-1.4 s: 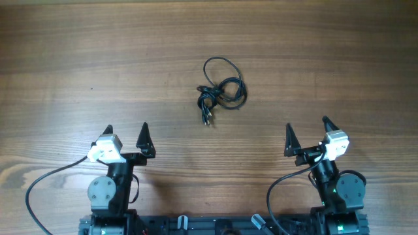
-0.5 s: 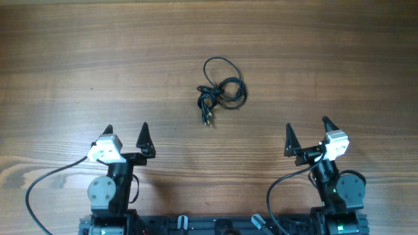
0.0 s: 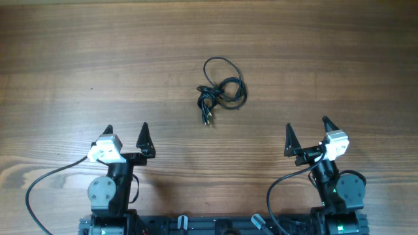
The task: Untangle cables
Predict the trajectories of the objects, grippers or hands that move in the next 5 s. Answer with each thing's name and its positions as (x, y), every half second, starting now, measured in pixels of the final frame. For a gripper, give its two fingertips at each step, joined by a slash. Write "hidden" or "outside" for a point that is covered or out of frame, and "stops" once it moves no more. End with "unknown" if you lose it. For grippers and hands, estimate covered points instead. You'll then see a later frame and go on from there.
tangled black cables: (223, 92) (223, 92) (223, 92) (223, 92) (223, 92) (223, 92) (223, 92) (225, 93) (232, 87) (236, 86) (240, 85)
robot's left gripper: (112, 126)/(144, 123) (112, 126)/(144, 123) (112, 126)/(144, 124) (108, 125)/(142, 123) (96, 85)/(134, 78) (133, 52)/(163, 44) (188, 89)/(205, 77) (205, 96)/(211, 91) (214, 74)/(215, 74) (214, 64)/(215, 64) (218, 67)/(218, 67)
robot's right gripper: (289, 124)/(323, 118) (288, 125)/(321, 118) (284, 127)/(316, 117) (278, 127)/(308, 116) (276, 102)/(306, 92) (276, 80)/(308, 72) (274, 74)/(304, 73) (274, 74)/(304, 73) (270, 71)/(300, 71) (264, 66)/(281, 63) (271, 48)/(272, 47)

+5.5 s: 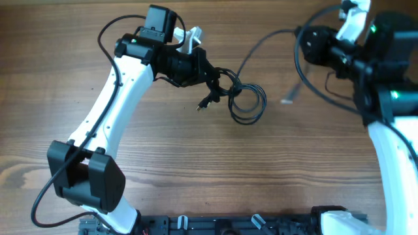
tangled black cables: (243, 89) (233, 93) (220, 92) (227, 87) (233, 81) (233, 80) (214, 91) (201, 96) (202, 99) (202, 101) (194, 96)
robot's left gripper: (218, 77)/(218, 76) (212, 77)/(213, 76) (199, 78)/(200, 77) (201, 79)/(201, 79) (198, 79)/(199, 78) (207, 77)/(208, 77) (184, 82)/(185, 82) (180, 83)/(181, 82) (182, 80)/(182, 80) (182, 78)/(182, 77) (174, 75)/(174, 75)
robot's right gripper: (293, 29)/(300, 31) (256, 53)/(273, 54) (225, 105)/(231, 96) (219, 105)/(219, 104) (245, 84)/(245, 83) (299, 44)/(299, 44) (282, 50)/(288, 46) (214, 81)/(231, 82) (198, 113)/(208, 104) (193, 110)/(193, 110) (193, 118)/(193, 117)

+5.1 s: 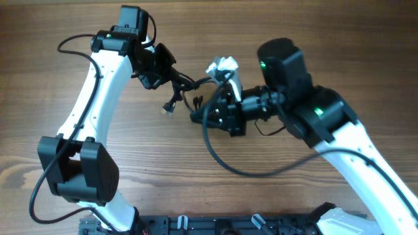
tangled black cables: (191, 95) (199, 95) (197, 99) (195, 102) (199, 104) (200, 105) (198, 106) (199, 107) (186, 104) (168, 97) (187, 101)
robot's left gripper: (175, 75)/(175, 75) (171, 78)/(171, 78) (177, 84)/(178, 84) (173, 86)/(173, 86) (183, 89)/(184, 89) (185, 90)/(185, 90) (184, 90)/(184, 90) (186, 97)/(187, 97) (169, 86)/(169, 86) (146, 83)/(146, 83) (169, 82)/(169, 82)
robot's right gripper: (193, 118)/(193, 118) (233, 84)/(233, 84) (224, 64)/(243, 63) (224, 66)/(243, 61) (199, 103)/(207, 92) (192, 109)/(197, 101) (194, 102)/(195, 100) (204, 94)/(206, 93) (211, 87)/(213, 87) (223, 73)/(226, 72) (190, 91)/(196, 86)

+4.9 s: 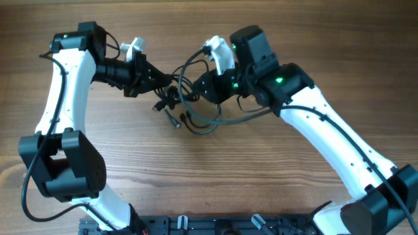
tangled black cables: (187, 101) (187, 102) (185, 101) (183, 99) (188, 100) (195, 102) (202, 104) (202, 102) (203, 102) (210, 124) (210, 124)
robot's left gripper: (169, 81)/(170, 81) (170, 81)/(170, 81) (172, 82)/(172, 81) (174, 79)/(174, 78) (164, 79)/(172, 67) (157, 92)/(172, 83) (181, 89)/(196, 78) (166, 78)/(183, 73) (180, 92)/(195, 88) (183, 97)/(195, 93) (192, 110)/(214, 117)
robot's right gripper: (193, 87)/(199, 84) (184, 101)/(189, 94) (179, 99)/(181, 97) (175, 96)/(180, 91) (184, 98)/(185, 97) (202, 92)/(202, 92) (201, 93)/(201, 93) (201, 93)/(201, 93) (200, 94)/(201, 94) (199, 93)/(203, 93) (224, 79)/(236, 82)

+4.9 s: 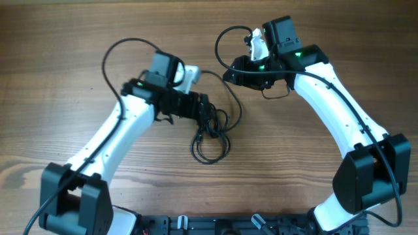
tangled black cables: (210, 124) (210, 124) (210, 122) (210, 121) (210, 121) (201, 113) (196, 109) (194, 107) (188, 103) (186, 93) (181, 97)
robot's left gripper: (187, 105)/(210, 110) (194, 114)/(212, 122) (198, 107)/(210, 111) (194, 109)/(213, 114) (200, 107)/(200, 107) (179, 90)/(179, 90) (185, 91)/(185, 91) (182, 90)/(183, 89) (183, 82)/(183, 82) (182, 67)/(182, 67) (167, 65)/(167, 65)
robot's right gripper: (224, 78)/(236, 81) (223, 79)/(237, 82) (223, 79)/(237, 82) (223, 80)/(238, 83) (222, 81)/(237, 84) (192, 101)/(207, 95) (191, 110)/(199, 103) (191, 105)/(194, 102) (184, 101)/(188, 97) (187, 89)/(189, 88) (201, 79)/(202, 79)

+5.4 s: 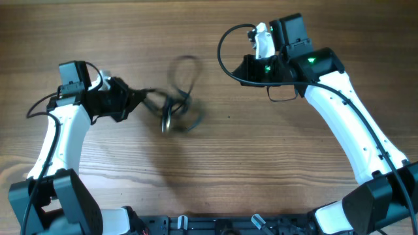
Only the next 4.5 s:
tangled black cables: (176, 102) (185, 99) (195, 95) (201, 101) (205, 110) (210, 118) (211, 119) (214, 112) (217, 103) (216, 98)
robot's left gripper: (145, 95)/(145, 95) (145, 86)/(145, 86) (168, 58)/(168, 57) (206, 102)/(211, 97) (191, 100)/(215, 91) (172, 103)/(186, 95) (183, 111)/(193, 107) (185, 113)/(188, 111) (192, 100)/(192, 100) (192, 88)/(192, 88)
robot's right gripper: (234, 75)/(234, 75) (226, 78)/(230, 78) (217, 82)/(224, 81) (222, 79)/(232, 78) (221, 78)/(235, 76) (219, 76)/(234, 75) (219, 76)/(234, 75) (218, 75)/(234, 74) (204, 61)/(218, 59) (201, 79)/(202, 79)

